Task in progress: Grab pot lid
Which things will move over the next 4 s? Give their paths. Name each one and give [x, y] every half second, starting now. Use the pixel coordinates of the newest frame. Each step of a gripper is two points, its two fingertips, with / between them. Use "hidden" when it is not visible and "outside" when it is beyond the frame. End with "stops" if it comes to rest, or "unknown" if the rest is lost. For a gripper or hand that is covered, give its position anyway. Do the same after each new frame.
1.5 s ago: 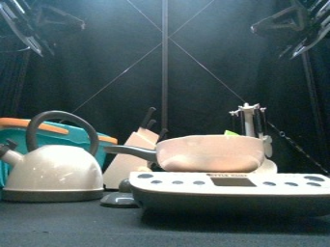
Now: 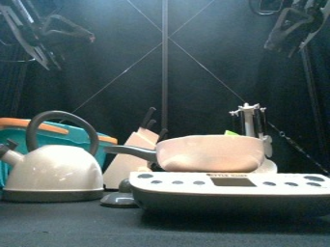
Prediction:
left gripper: [92, 40]/[93, 37] [92, 41]/[94, 37] [91, 42]/[93, 38] [91, 42]/[93, 38] [92, 43]/[93, 40] [90, 45]/[92, 42] [90, 47]/[91, 43] stops
right gripper: [270, 48]/[266, 46] [278, 51]/[274, 50] [311, 44]/[307, 43] outside outside outside outside outside outside

